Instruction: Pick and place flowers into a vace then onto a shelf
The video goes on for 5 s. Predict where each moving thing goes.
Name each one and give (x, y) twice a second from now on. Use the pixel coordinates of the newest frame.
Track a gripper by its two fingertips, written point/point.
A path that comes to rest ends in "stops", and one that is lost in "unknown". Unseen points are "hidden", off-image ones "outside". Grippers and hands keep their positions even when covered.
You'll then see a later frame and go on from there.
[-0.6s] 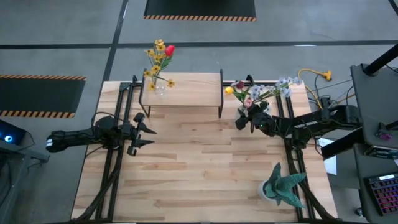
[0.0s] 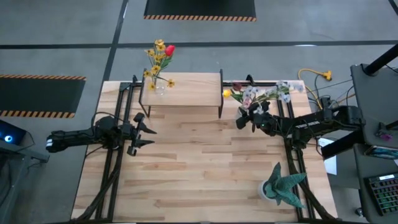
glass vase with mixed flower bouquet: (249, 102) (247, 104) (245, 106) (238, 104) (213, 81) (205, 67) stops
robot's right gripper: (239, 107)/(243, 105) (239, 107)/(243, 105) (235, 109)/(237, 107) (223, 115)/(224, 112) (202, 92)/(204, 89) (194, 77)/(196, 74) (197, 78)/(200, 74) (197, 78)/(200, 74) (200, 86)/(206, 77) (223, 115)/(223, 103) (247, 127)/(246, 120)

